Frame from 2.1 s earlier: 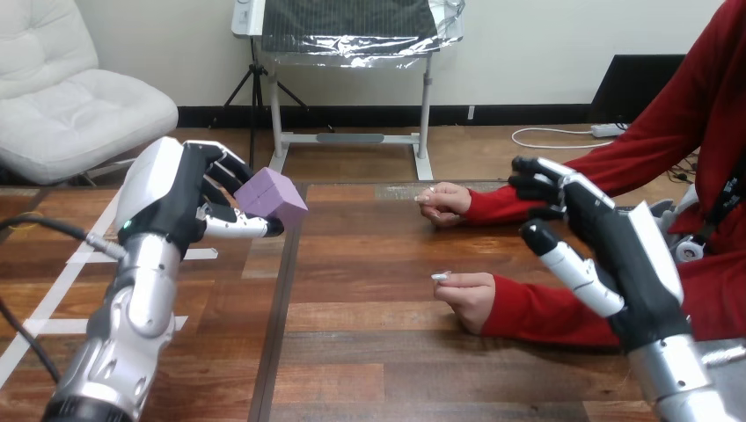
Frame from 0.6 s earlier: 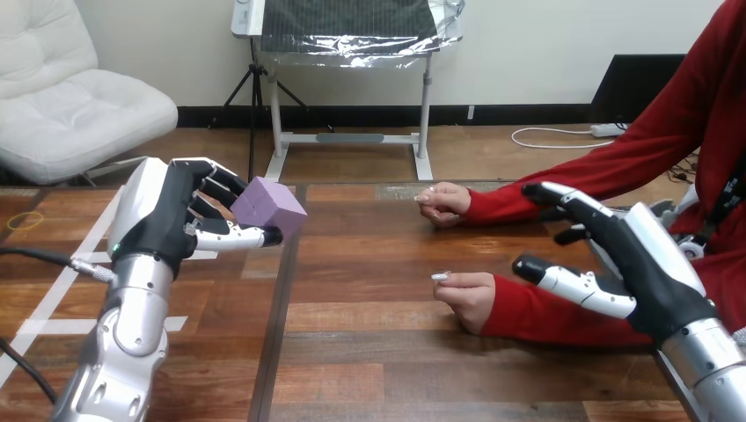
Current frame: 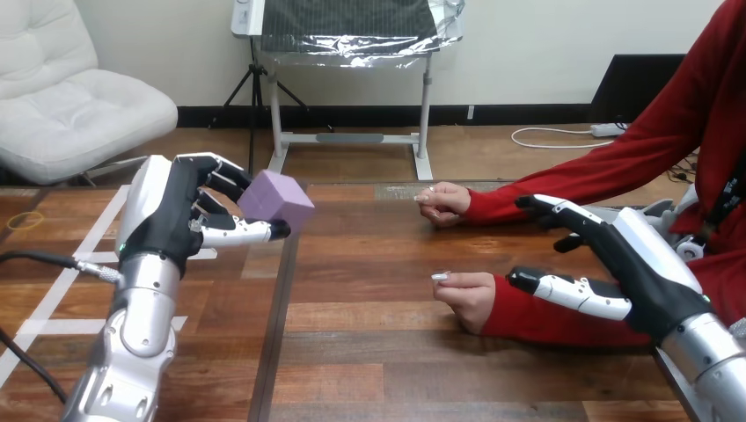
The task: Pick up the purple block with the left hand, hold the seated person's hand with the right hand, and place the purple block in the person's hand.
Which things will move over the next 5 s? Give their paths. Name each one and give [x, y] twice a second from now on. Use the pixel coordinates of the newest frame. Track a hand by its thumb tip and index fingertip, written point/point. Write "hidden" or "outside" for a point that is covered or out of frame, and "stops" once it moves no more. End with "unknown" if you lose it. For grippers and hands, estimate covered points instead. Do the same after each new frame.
purple block: [275, 204] [273, 197] [273, 200] [273, 204] [276, 199] [280, 188] [285, 184] [287, 183] [289, 182] stops
left robot hand: [288, 228]/[259, 185] [286, 223]/[255, 180] [286, 224]/[255, 183] [287, 226]/[255, 187] [290, 219]/[258, 183] [295, 208]/[263, 172] [299, 205]/[267, 169] [302, 205]/[269, 168] [304, 204]/[272, 167] [305, 205]/[275, 167] [308, 201]/[278, 164]
right robot hand: [509, 275]/[516, 202] [514, 280]/[521, 204] [513, 299]/[515, 219] [511, 318]/[508, 233] [508, 324]/[502, 240] [504, 321]/[497, 238] [504, 338]/[496, 253] [511, 356]/[500, 272] [514, 356]/[504, 274] [521, 363]/[514, 280] [528, 359]/[519, 281]

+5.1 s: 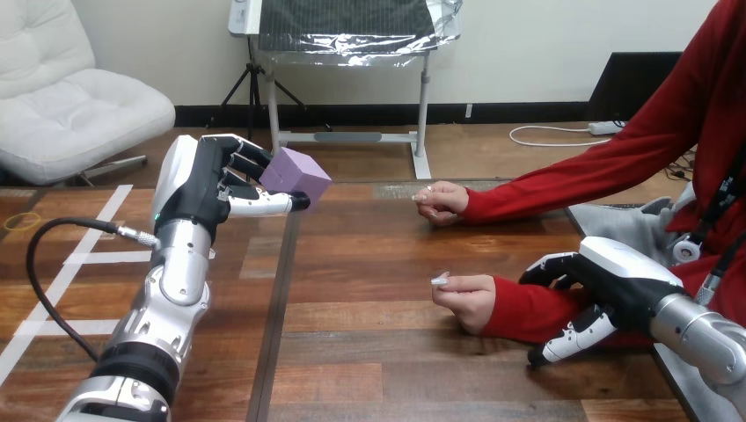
purple block: [295, 180] [295, 178] [295, 177] [293, 177] [291, 177] [290, 177] [292, 177] [293, 177] [297, 179] [316, 187] [335, 195]
left robot hand: [309, 200]/[279, 163] [309, 200]/[279, 162] [309, 200]/[279, 161] [306, 199]/[277, 161] [304, 199]/[275, 161] [303, 199]/[274, 161] [305, 199]/[275, 161] [306, 199]/[277, 162] [311, 201]/[281, 164] [329, 207]/[299, 173] [347, 213]/[317, 182]
right robot hand: [529, 358]/[520, 281] [530, 361]/[527, 284] [531, 354]/[535, 283] [527, 349]/[539, 285] [524, 347]/[541, 286] [522, 345]/[542, 285] [520, 339]/[539, 281] [519, 333]/[537, 278] [517, 326]/[535, 272] [513, 309]/[533, 256] [510, 293]/[532, 240]
near human hand: [432, 282]/[435, 296] [434, 288]/[437, 301] [432, 289]/[435, 302] [432, 290]/[437, 304] [434, 287]/[438, 302] [435, 283]/[439, 299] [433, 278]/[437, 294] [431, 272]/[435, 289] [428, 266]/[432, 283] [422, 254]/[426, 272] [416, 241]/[420, 260]

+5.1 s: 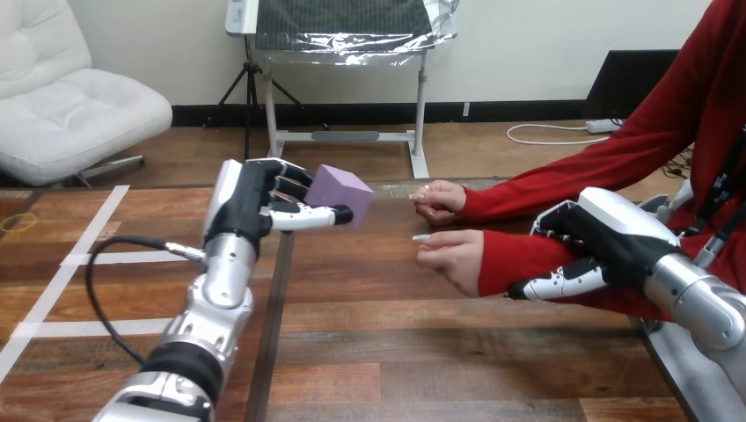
purple block: [339, 197] [362, 201] [384, 202] [399, 201] [409, 201] [413, 203] [416, 205] [418, 207] [419, 209] [417, 208] [411, 205]
left robot hand: [351, 215]/[321, 184] [374, 218]/[344, 188] [396, 218]/[367, 188] [411, 218]/[382, 188] [422, 218]/[391, 188] [426, 219]/[395, 190] [429, 222]/[399, 193] [431, 224]/[400, 194] [435, 218]/[406, 190] [449, 188]/[424, 175] [434, 161]/[424, 160]
right robot hand: [509, 290]/[532, 237] [504, 280]/[528, 225] [497, 273]/[522, 216] [492, 269]/[518, 213] [488, 268]/[515, 213] stops
near human hand: [415, 239]/[418, 258] [414, 214]/[402, 254] [420, 186]/[385, 254] [423, 177]/[392, 248] [421, 176]/[407, 239] [425, 173]/[409, 239] [421, 177]/[411, 242] [420, 182]/[412, 242] [419, 183]/[415, 242] [417, 181]/[412, 242] [413, 180]/[408, 241]

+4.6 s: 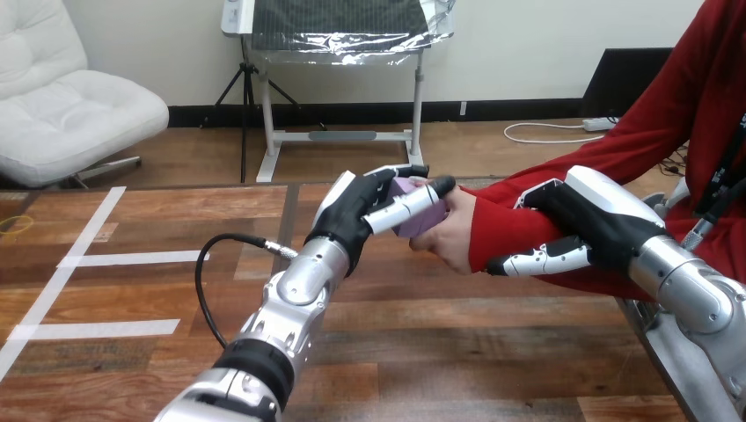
purple block: [416, 207] [410, 204] [406, 205] [404, 210] [406, 221] [410, 238] [423, 258] [433, 266] stops
left robot hand: [452, 182]/[428, 171] [429, 156]/[423, 157] [384, 143]/[388, 152] [342, 136]/[350, 143] [328, 150]/[337, 156] [315, 171]/[328, 175] [309, 196]/[327, 200] [309, 211]/[326, 213] [308, 208]/[325, 207] [300, 198]/[320, 191] [292, 188]/[315, 175]
right robot hand: [487, 267]/[515, 210] [483, 266]/[513, 207] [478, 270]/[508, 209] [471, 272]/[499, 211] [475, 266]/[492, 215] [477, 262]/[488, 220] [479, 248]/[483, 208] [486, 225]/[479, 181] [502, 213]/[481, 163] [521, 219]/[479, 167] [541, 225]/[478, 170]
near human hand: [416, 181]/[411, 242] [413, 180]/[407, 240] [407, 178]/[403, 242] [406, 183]/[402, 246] [406, 194]/[404, 258] [410, 210]/[408, 274] [427, 231]/[418, 293] [441, 241]/[425, 301] [444, 238]/[426, 298] stops

